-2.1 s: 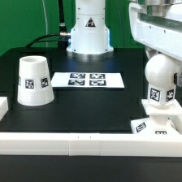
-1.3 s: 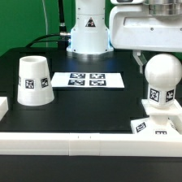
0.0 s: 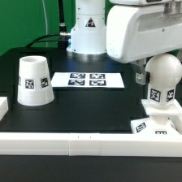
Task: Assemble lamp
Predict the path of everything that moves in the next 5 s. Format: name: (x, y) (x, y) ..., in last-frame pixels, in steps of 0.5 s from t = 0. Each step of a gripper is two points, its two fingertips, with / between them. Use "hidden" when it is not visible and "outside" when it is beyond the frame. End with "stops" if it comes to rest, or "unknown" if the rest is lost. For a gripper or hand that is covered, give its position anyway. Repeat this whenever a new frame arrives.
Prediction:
gripper: (146, 81)/(175, 72) (151, 83)/(169, 71) (165, 84)/(163, 71) (173, 84)/(155, 71) (170, 83)/(154, 72) (164, 82)/(157, 72) (156, 81)/(169, 73) (150, 79)/(175, 75) (147, 77)/(179, 76) (145, 76)/(180, 79) (148, 74)/(180, 81)

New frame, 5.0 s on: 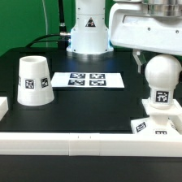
white lamp bulb: (163, 80) (165, 80) (167, 80) (163, 81) stops
gripper: (148, 74)/(180, 81) (155, 73)/(179, 82) (163, 72)/(177, 83) (157, 70)/(180, 83) (152, 72)/outside (141, 74)/outside (140, 78)/(180, 73) (142, 81)/(173, 71) (154, 83)/(171, 71) (166, 84)/(168, 71) (170, 85)/(160, 71)

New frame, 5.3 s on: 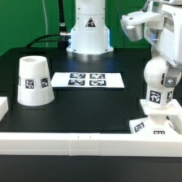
white lamp bulb: (162, 81) (161, 81) (162, 81) (162, 81) (162, 81) (162, 81) (162, 81) (163, 81) (162, 80) (160, 79) (158, 79)
gripper: (167, 84)/(157, 72) (166, 84)/(158, 73) (158, 83)/(165, 73) (151, 82)/(172, 75) (148, 80)/(177, 76) (144, 78)/(179, 78) (144, 76)/(179, 79) (148, 74)/(178, 81) (152, 73)/(174, 83) (156, 71)/(171, 82) (156, 67)/(179, 80)

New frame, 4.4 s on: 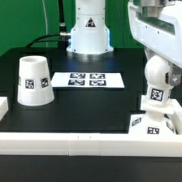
gripper: (155, 71)/(171, 82) (156, 70)/(175, 83) (153, 54)/outside (150, 55)/outside (122, 47)/(158, 47) (98, 46)/(132, 46) (77, 47)/(110, 45) (45, 46)/(76, 42) (38, 47)/(69, 43) (36, 56)/(66, 52) (35, 67)/(65, 64)

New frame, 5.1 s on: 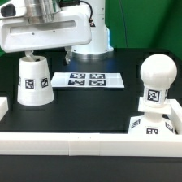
white lamp shade: (35, 81) (39, 81) (50, 76) (63, 66) (72, 59) (96, 41) (146, 13) (155, 43) (148, 56) (142, 70) (136, 81)
white lamp base: (153, 121) (153, 121) (153, 121) (153, 121) (153, 121) (153, 121) (153, 121) (153, 121) (146, 121) (138, 120) (133, 119)
gripper: (38, 67)/(63, 65) (48, 65)/(50, 64) (57, 60)/(59, 60) (80, 44)/(83, 43) (84, 37)/(86, 37) (113, 15)/(116, 14) outside (173, 18)/(176, 18) (168, 48)/(171, 48) (165, 54)/(169, 54) (150, 53)/outside

